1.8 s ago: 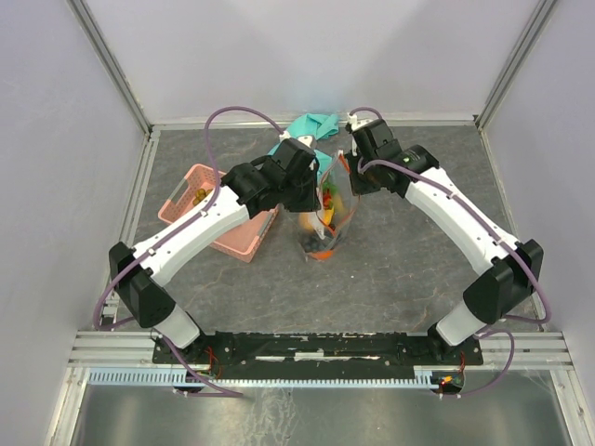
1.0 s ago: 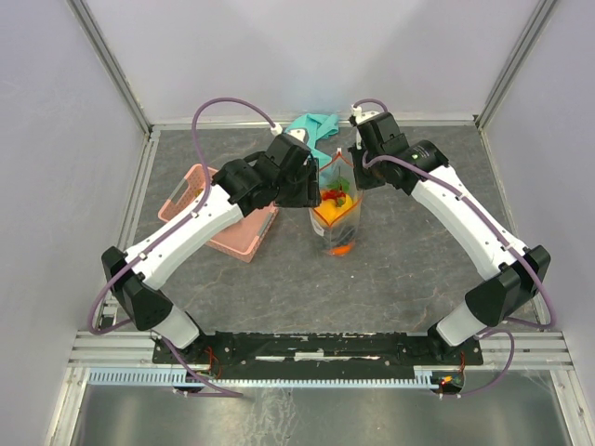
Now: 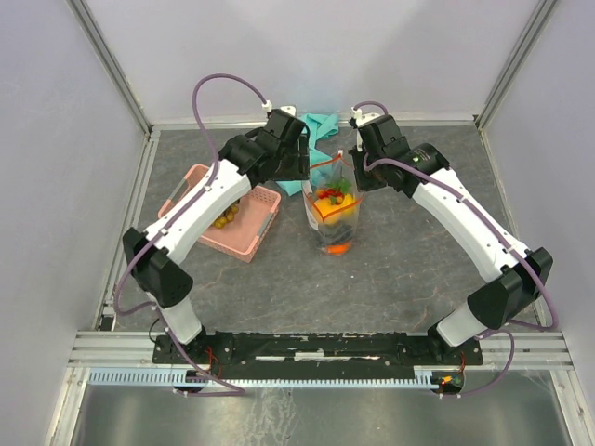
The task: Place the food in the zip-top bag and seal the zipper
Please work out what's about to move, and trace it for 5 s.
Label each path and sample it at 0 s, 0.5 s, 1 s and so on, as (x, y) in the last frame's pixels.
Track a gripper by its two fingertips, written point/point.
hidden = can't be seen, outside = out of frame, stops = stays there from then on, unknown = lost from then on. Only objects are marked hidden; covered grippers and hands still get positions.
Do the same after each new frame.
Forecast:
bunch of yellow-brown longans: (216, 205) (216, 205) (215, 206) (215, 210) (214, 214) (212, 217) (211, 218) (211, 219) (209, 218) (233, 197) (280, 171)
robot's left gripper: (280, 173)/(304, 172) (230, 180)/(255, 171) (220, 172)/(244, 168) (225, 179)/(243, 178) (222, 189)/(236, 188) (211, 190)/(232, 191) (214, 192)/(236, 196) (219, 193)/(231, 197) (215, 192)/(217, 193) (219, 159)/(221, 159) (277, 141)/(279, 141)

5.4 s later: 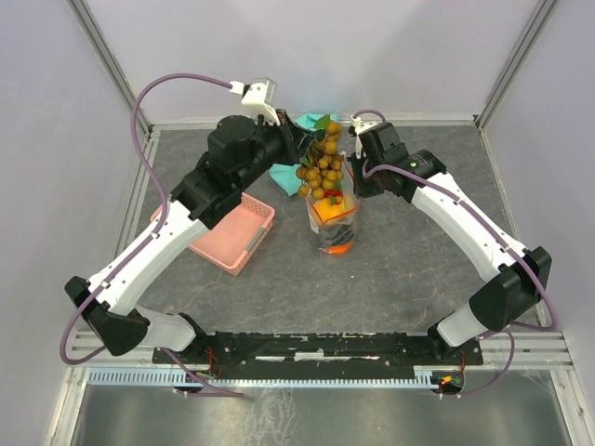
clear zip-top bag with orange zipper: (333, 204) (333, 205) (335, 206) (334, 208) (332, 211) (331, 214) (329, 214) (327, 216) (328, 218) stops
bunch of yellow-brown longans: (322, 164) (332, 183) (330, 193) (332, 200) (326, 206) (322, 212) (323, 210) (324, 211) (331, 219) stops
round yellow fruit: (330, 209) (330, 209) (332, 212) (332, 212) (332, 208) (333, 205) (331, 206) (328, 208) (321, 219) (320, 221) (320, 225)
round orange fruit: (339, 245) (339, 245) (340, 245) (343, 245) (344, 245) (344, 244) (343, 245) (343, 246) (348, 247) (350, 247) (355, 247)
dark grape bunch: (337, 235) (337, 235) (338, 236) (340, 237) (342, 236) (343, 235) (341, 236) (340, 237) (346, 241) (348, 242) (351, 242)
red berry cluster with leaves: (332, 191) hidden hidden hidden hidden hidden hidden hidden (316, 205) (317, 206) (318, 210)
robot's left gripper: (312, 132)/(314, 132) (323, 157)/(325, 157) (319, 168)/(321, 168) (328, 171)/(329, 171) (323, 178)/(325, 178) (317, 183)/(319, 183) (324, 177)/(326, 177) (326, 178)/(327, 178) (332, 193)/(333, 193) (336, 195)/(337, 195) (327, 200)/(333, 199)
robot's right gripper: (356, 190)/(356, 190) (356, 188)/(356, 188) (356, 187)/(356, 187) (353, 186)/(353, 186) (352, 186)/(352, 186) (352, 185)/(352, 185) (344, 188)/(344, 188) stops

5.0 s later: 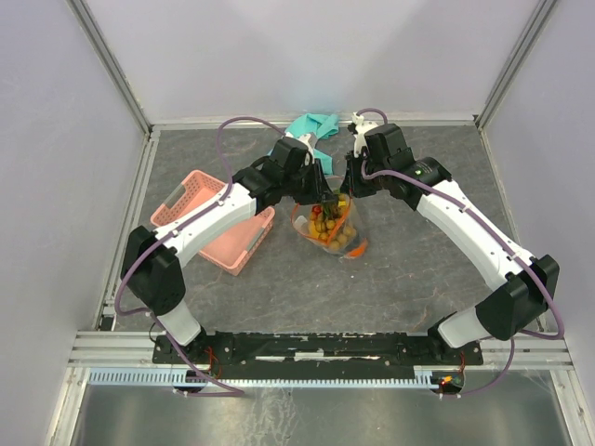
clear zip-top bag with orange zipper: (330, 220) (330, 220) (330, 219) (338, 223) (339, 224) (338, 222) (340, 220) (342, 219) stops
bunch of yellow-brown longans: (333, 224) (332, 223) (331, 223) (340, 227) (340, 227) (339, 225) (340, 225) (342, 224) stops
round yellow fruit: (320, 225) (320, 224) (320, 224) (327, 230) (330, 229) (329, 229) (329, 228) (330, 227) stops
round orange fruit: (355, 247) (355, 247) (355, 246) (366, 242) (371, 242) (371, 242) (371, 243) (371, 243) (370, 244) stops
dark grape bunch: (351, 242) (351, 241) (351, 241) (362, 236) (365, 235) (365, 236) (366, 237) (367, 238) (367, 239) stops
robot's left gripper: (331, 199)/(335, 199) (308, 199)/(320, 198) (316, 202)/(317, 202) (337, 206)/(337, 206) (327, 202)/(332, 203) (308, 199)/(325, 203) (290, 204)/(309, 206) (306, 219)/(306, 219) (315, 213)/(315, 213) (317, 210)/(317, 210) (320, 207)/(320, 207)
robot's right gripper: (342, 189)/(342, 189) (342, 189)/(342, 189) (342, 189)/(342, 189) (341, 189)/(341, 189) (341, 189)/(341, 189) (343, 188)/(343, 188) (345, 188)/(345, 188) (345, 188)/(345, 188) (354, 184)/(361, 181) (338, 193)/(344, 189) (332, 200)/(335, 198)

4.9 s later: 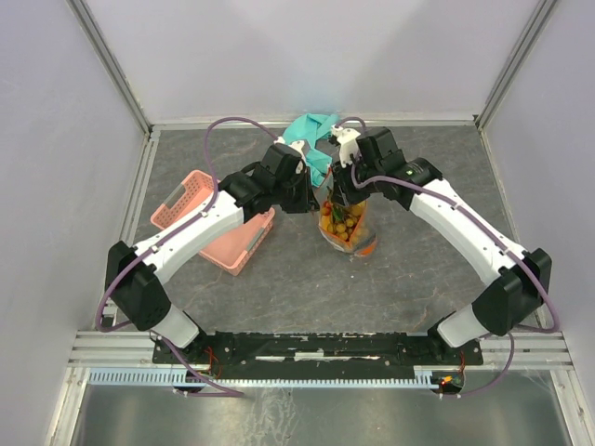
clear zip-top bag with orange zipper: (346, 217) (349, 218) (351, 218) (351, 218) (351, 218) (352, 219) (352, 219) (352, 220) (352, 221) (355, 226) (357, 230)
bunch of yellow-brown longans: (345, 222) (349, 218) (351, 217) (351, 218) (353, 218) (354, 217) (354, 217) (354, 218) (353, 218) (356, 221) (358, 224)
round yellow fruit: (333, 225) (336, 226) (337, 226) (337, 226) (338, 226) (338, 227) (338, 228) (338, 228) (337, 228) (339, 234) (340, 239)
round orange fruit: (365, 245) (366, 247) (367, 247) (365, 247) (364, 248) (365, 248) (366, 247) (366, 247) (367, 247) (372, 251) (373, 256)
dark grape bunch: (363, 241) (360, 244) (358, 245) (356, 245) (354, 246) (354, 247) (354, 248) (354, 248) (354, 249) (359, 254) (360, 259)
red berry cluster with leaves: (328, 206) (333, 205) (334, 205) (334, 206) (335, 207) hidden hidden hidden hidden (333, 215) (335, 219)
robot's left gripper: (319, 208)/(319, 208) (323, 206)/(323, 206) (326, 205)/(326, 205) (328, 204)/(328, 204) (331, 203)/(331, 203) (334, 204)/(334, 204) (336, 204)/(336, 204) (336, 205)/(336, 205) (329, 202)/(336, 199) (294, 181)/(311, 181) (325, 181)/(333, 193)
robot's right gripper: (332, 199)/(337, 196) (337, 197)/(337, 197) (336, 194)/(343, 192) (346, 198)/(355, 194) (338, 195)/(342, 195) (334, 195)/(342, 194) (343, 200)/(357, 193) (332, 225)/(345, 214) (347, 229)/(347, 229) (356, 234)/(356, 234) (357, 239)/(357, 239)

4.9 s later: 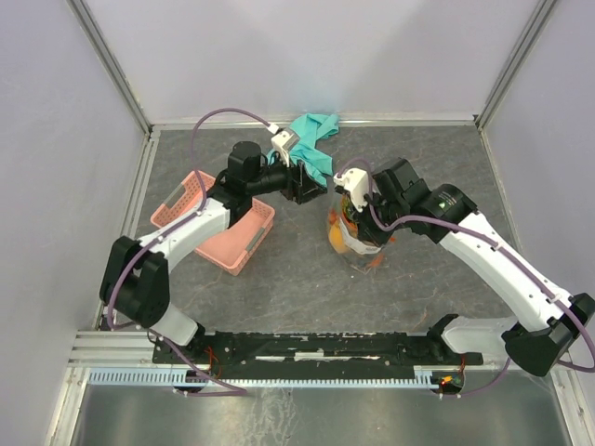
clear zip-top bag with orange zipper: (357, 230) (357, 231) (353, 231) (348, 230) (339, 231) (339, 231) (339, 232) (339, 233) stops
bunch of yellow-brown longans: (358, 224) (359, 226) (355, 225) (351, 226) (342, 232) stops
round yellow fruit: (340, 238) (340, 241) (337, 243) (332, 245) (322, 245) stops
dark grape bunch: (360, 258) (360, 260) (357, 260) (356, 257) (358, 243) stops
red berry cluster with leaves: (335, 217) (335, 221) (329, 223) (322, 225) (312, 228) (312, 230) (312, 230) (312, 230) stops
robot's left gripper: (316, 180)/(327, 190) (337, 184)/(341, 196) (342, 189)/(342, 189) (321, 193)/(321, 193) (309, 200)/(309, 200) (307, 201)/(307, 201) (307, 202)/(307, 202) (303, 199)/(308, 206) (304, 192)/(307, 203) (307, 201)/(307, 209) (308, 208)/(308, 208)
robot's right gripper: (358, 237)/(358, 237) (356, 243)/(356, 243) (358, 242)/(358, 242) (361, 240)/(362, 239) (339, 224)/(354, 203) (305, 209)/(326, 188) (313, 203)/(318, 197) (314, 202)/(314, 202) (313, 205)/(313, 205) stops

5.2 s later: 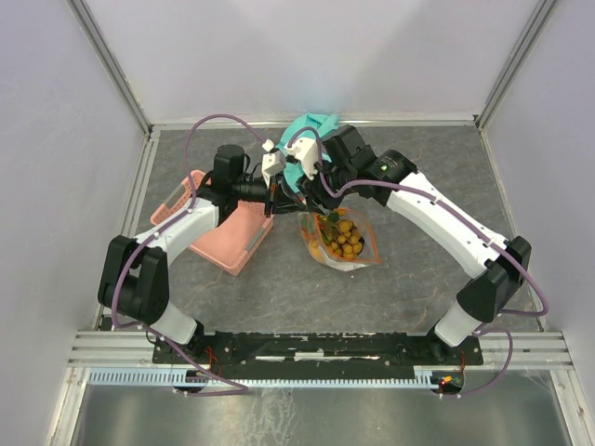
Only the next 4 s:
clear zip-top bag with orange zipper: (339, 238) (339, 238) (338, 235) (337, 230) (332, 229) (320, 221) (326, 221) (326, 228) (302, 276)
bunch of yellow-brown longans: (342, 236) (343, 235) (342, 231) (344, 228) (340, 227) (328, 221) (332, 221) (331, 226) (306, 282)
round yellow fruit: (321, 249) (321, 249) (320, 249) (321, 247) (318, 247) (311, 240) (318, 240) (316, 245) (296, 240)
dark grape bunch: (358, 245) (358, 245) (356, 245) (348, 250) (342, 253) (333, 248) (341, 248) (340, 249) (332, 271)
red berry cluster with leaves: (309, 233) (309, 233) (307, 231) (306, 229) (303, 227) (295, 221) (301, 221) (300, 229) (283, 256)
robot's left gripper: (308, 209)/(308, 209) (308, 207)/(308, 207) (308, 203)/(308, 203) (303, 201)/(303, 201) (291, 194)/(291, 194) (279, 187)/(279, 187) (274, 169)/(274, 169) (260, 163)/(270, 166) (198, 166)/(227, 160)
robot's right gripper: (308, 209)/(314, 198) (302, 205)/(309, 193) (306, 197)/(306, 197) (320, 203)/(320, 203) (332, 206)/(332, 206) (354, 210)/(354, 210) (376, 220)/(376, 220) (361, 221)/(379, 204) (359, 201)/(391, 185)

